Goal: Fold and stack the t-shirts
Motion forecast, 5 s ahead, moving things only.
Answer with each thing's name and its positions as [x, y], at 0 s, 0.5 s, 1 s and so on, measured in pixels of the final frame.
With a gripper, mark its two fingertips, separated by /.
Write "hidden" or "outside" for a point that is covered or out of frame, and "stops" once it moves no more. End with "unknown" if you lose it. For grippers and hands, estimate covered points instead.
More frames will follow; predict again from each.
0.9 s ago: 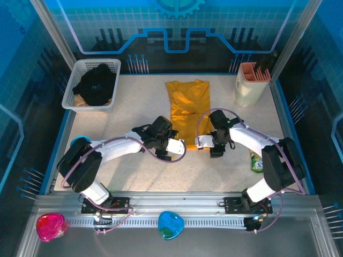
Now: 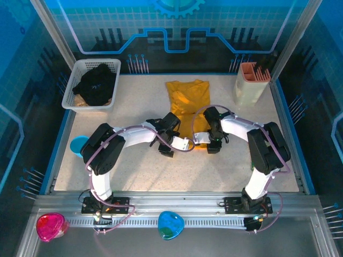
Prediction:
orange t-shirt: [189, 115] [189, 116] [188, 119] [190, 130] [191, 127] [191, 124] [192, 119] [195, 112] [195, 109] stops
robot's left gripper: [176, 141]/[173, 153] [175, 147]/[174, 148] [172, 149]/[172, 149] [170, 149]/[170, 149] [172, 120]/[172, 120] [172, 109]/[172, 109] [175, 106]/[175, 106] [175, 103]/[175, 103] [179, 92]/[179, 92] [173, 84]/[179, 98] [152, 70]/[167, 82]
robot's right gripper: [210, 151]/[209, 143] [208, 145]/[208, 145] [207, 149]/[207, 149] [211, 148]/[211, 148] [211, 122]/[211, 122] [207, 110]/[207, 110] [208, 109]/[208, 109] [211, 102]/[211, 102] [209, 97]/[210, 96] [206, 99]/[213, 92] [217, 87]/[226, 84]

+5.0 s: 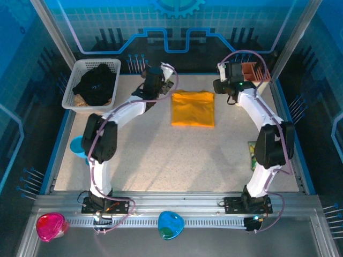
orange t-shirt: [193, 109] [193, 109] [193, 108] [191, 103] [192, 104] [193, 104] [189, 95] [188, 92] stops
robot's left gripper: [151, 69]/[166, 80] [175, 100]/[175, 100] [182, 100]/[182, 100] [174, 94]/[174, 94] [172, 97]/[182, 97] [176, 112]/[185, 113] [174, 101]/[183, 102] [168, 95]/[179, 96] [129, 82]/[150, 85] [106, 127]/[126, 125] [110, 122]/[129, 122]
robot's right gripper: [217, 86]/[226, 84] [201, 110]/[201, 110] [197, 105]/[197, 105] [195, 98]/[196, 98] [204, 99]/[211, 102] [205, 114]/[211, 115] [202, 104]/[205, 104] [201, 101]/[206, 103] [222, 98]/[241, 100] [223, 132]/[242, 129] [222, 124]/[240, 121]

